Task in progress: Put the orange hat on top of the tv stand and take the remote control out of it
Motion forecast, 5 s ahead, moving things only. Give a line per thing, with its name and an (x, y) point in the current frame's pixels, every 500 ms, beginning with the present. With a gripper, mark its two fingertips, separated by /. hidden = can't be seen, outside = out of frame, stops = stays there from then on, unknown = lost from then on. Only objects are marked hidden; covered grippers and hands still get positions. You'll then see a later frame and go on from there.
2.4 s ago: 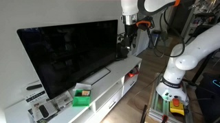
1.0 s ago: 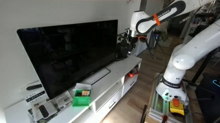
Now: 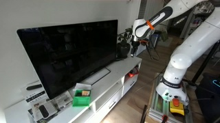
gripper: (135, 54)/(132, 57) (139, 61)/(136, 64) (138, 64)/(136, 67) (138, 64)/(136, 67) (138, 69)/(136, 72) (138, 72)/(136, 75) (138, 73)/(136, 76) (138, 73)/(136, 76) (136, 72)/(134, 76) (134, 73)/(132, 76) (132, 74)/(131, 76)

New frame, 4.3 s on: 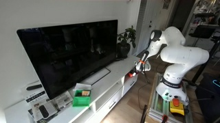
orange hat: (133, 72) (133, 72) (133, 72) (132, 73) (133, 73) (134, 73) (136, 74) (139, 78) (142, 77) (147, 75) (150, 71)
gripper: (135, 72)/(133, 76) (132, 74)/(131, 76) (131, 73)/(130, 76) (131, 75)/(130, 76) (131, 75)/(131, 75) (134, 74)/(134, 75) (136, 73)/(136, 73) (138, 73)/(138, 73) (140, 73)/(140, 73) (144, 72)/(144, 72) (147, 67)/(147, 68)

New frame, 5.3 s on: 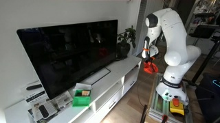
orange hat: (151, 68) (146, 61) (138, 60) (132, 62) (130, 64) stops
gripper: (148, 64)/(148, 64) (145, 55)/(145, 56) (135, 56)/(135, 56) (130, 58)/(130, 58) (127, 60)/(126, 62) (126, 59)/(124, 63) (124, 59)/(122, 63) (123, 61)/(121, 64) (124, 62)/(120, 64) (127, 60)/(122, 61) (131, 60)/(125, 60)

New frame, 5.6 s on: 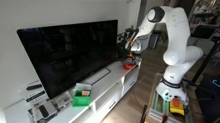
black remote control: (129, 64) (129, 64) (129, 64) (129, 64) (129, 64) (128, 63) (127, 62) (126, 60) (125, 60) (123, 64) (122, 67)
gripper: (132, 62)/(126, 61) (131, 64)/(125, 63) (132, 66)/(126, 65) (131, 67)/(125, 66) (129, 67)/(126, 66) (128, 66)/(126, 66) (127, 64)/(126, 64) (127, 61)/(126, 61) (126, 58)/(125, 58) (122, 59)/(121, 59) (120, 66)/(119, 67)

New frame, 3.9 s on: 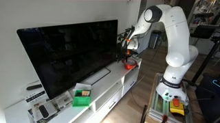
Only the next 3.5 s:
black remote control: (126, 59) (124, 63) (122, 66) (120, 69) (119, 70) stops
gripper: (127, 59)/(126, 59) (123, 58)/(122, 58) (120, 64)/(119, 65) (120, 70)/(119, 71) (119, 71)/(118, 72) (118, 71)/(117, 72) (118, 70)/(115, 72) (120, 67)/(116, 69)

